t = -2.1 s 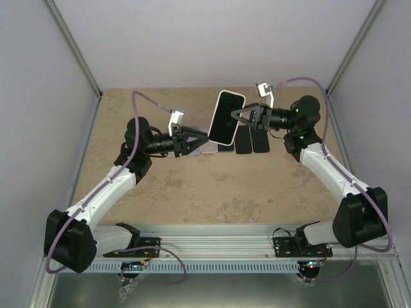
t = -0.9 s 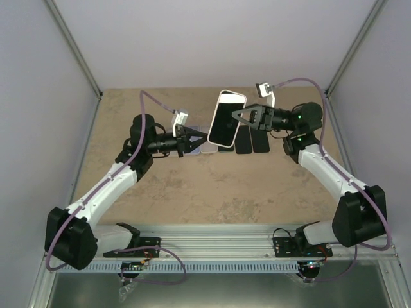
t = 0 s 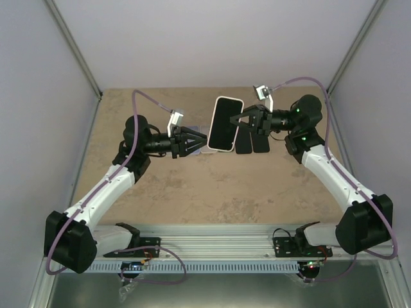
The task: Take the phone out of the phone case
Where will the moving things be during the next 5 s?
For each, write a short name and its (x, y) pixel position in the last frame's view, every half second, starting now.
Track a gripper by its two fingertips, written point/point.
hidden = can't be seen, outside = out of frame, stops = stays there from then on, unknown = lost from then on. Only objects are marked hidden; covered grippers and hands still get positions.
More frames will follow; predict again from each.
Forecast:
phone with black screen: (225, 124) (225, 124) (231, 115) (231, 116) (230, 117) (229, 117) (229, 118) (229, 119) (228, 121) (226, 126) (223, 128)
cream white phone case: (225, 124) (225, 124) (231, 115) (231, 116) (230, 117) (229, 117) (229, 118) (229, 119) (228, 121) (226, 126) (223, 128)
robot's right gripper: (231, 119)/(230, 118) (231, 118)/(230, 117) (237, 110)/(236, 110) (237, 111)/(236, 111) (236, 112)/(236, 112) (235, 113)/(234, 112) (234, 113)/(233, 112) (234, 114)/(233, 114) (235, 114)/(234, 114) (232, 121)/(231, 121) (229, 123)/(228, 122)

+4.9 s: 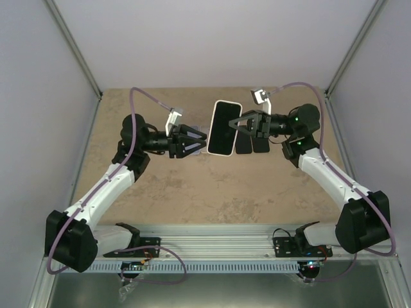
phone with black screen: (224, 128) (220, 129) (220, 129) (221, 129) (223, 126) (226, 124) (227, 123) (228, 122) (229, 121) (229, 121) (226, 124)
cream white phone case: (224, 128) (220, 129) (220, 129) (221, 129) (223, 126) (226, 124) (227, 123) (228, 122) (229, 121) (229, 121) (226, 124)
robot's left gripper: (206, 137)/(206, 144) (209, 133)/(209, 138) (211, 133)/(211, 134) (212, 133)/(212, 134) (210, 133)/(211, 136) (206, 138)/(208, 143) stops
robot's right gripper: (230, 123)/(229, 122) (225, 125)/(225, 124) (223, 122)/(223, 119) (218, 127)/(218, 125) (218, 127)/(218, 126) (223, 120)/(223, 120) (223, 120)/(223, 119) (225, 119)/(225, 118) (226, 118)/(225, 118) (226, 118)/(225, 117) (224, 121)/(223, 120)

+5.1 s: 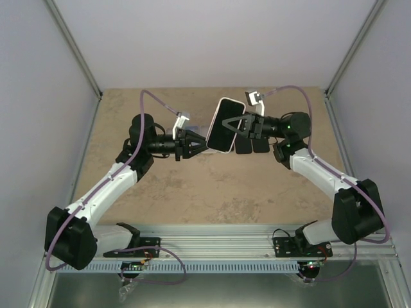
phone with black screen: (225, 125) (220, 130) (216, 130) (218, 127) (217, 126) (215, 128) (211, 132) (211, 129) (208, 121) (204, 118) (202, 118)
cream white phone case: (225, 125) (220, 130) (216, 130) (218, 127) (217, 126) (215, 128) (211, 132) (211, 129) (208, 121) (204, 118) (202, 118)
robot's left gripper: (210, 142)/(211, 144) (211, 145)/(210, 147) (209, 144)/(209, 145) (209, 140)/(210, 141) (209, 140)/(210, 141) (208, 139)/(209, 142) (207, 139)/(207, 143) (207, 139)/(207, 140) (206, 131)/(206, 131) (202, 127)/(202, 127) (202, 128)/(202, 127)
robot's right gripper: (222, 123)/(221, 122) (216, 129)/(215, 129) (212, 130)/(212, 128) (221, 131)/(219, 128) (224, 126)/(224, 125) (221, 128)/(221, 127) (216, 132)/(216, 131) (216, 129)/(216, 127) (222, 120)/(227, 109) (211, 130)/(221, 111) (197, 141)/(205, 123)

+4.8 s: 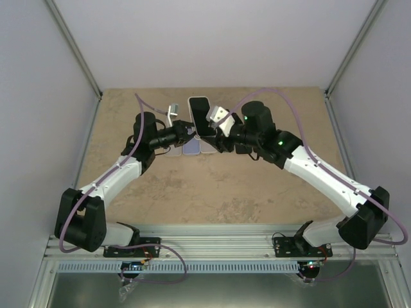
phone with black screen: (202, 117) (202, 119) (200, 118) (198, 117) (196, 117) (197, 119) (197, 120) (196, 119) (196, 117) (194, 115) (200, 114)
cream white phone case: (202, 117) (202, 119) (200, 118) (198, 117) (196, 117) (196, 119) (196, 120) (195, 120) (195, 118) (193, 116) (191, 116)
robot's right gripper: (201, 138)/(210, 119) (193, 145)/(199, 128) (198, 139)/(203, 126) (199, 136)/(202, 127) (195, 133)/(199, 124) (195, 131)/(196, 128) (196, 129)/(196, 127) (198, 128)/(199, 126) (198, 128)/(199, 124) (197, 123)/(198, 121) (199, 120)/(200, 118)

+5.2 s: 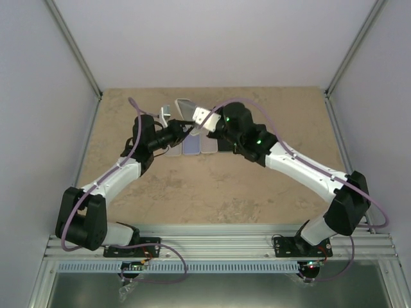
phone with black screen: (207, 112) (218, 83) (234, 78) (239, 86) (240, 89) (240, 90) (241, 92) (241, 92) (241, 92) (241, 94) (239, 91)
cream white phone case: (191, 116) (194, 124) (195, 123) (177, 121) (155, 131) (151, 136) (154, 141) stops
robot's left gripper: (195, 126)/(196, 125) (196, 137)/(197, 136) (195, 137)/(196, 136) (172, 132)/(174, 132) (151, 141)/(152, 141) (147, 145)/(148, 144) (150, 150)/(151, 149) (151, 151)/(153, 150) (153, 150)/(154, 149) (147, 146)/(156, 141) (132, 128)/(149, 122)
robot's right gripper: (204, 112)/(205, 110) (227, 86)/(229, 84) (245, 87)/(247, 86) (249, 95)/(251, 93) (249, 98)/(251, 96) stops

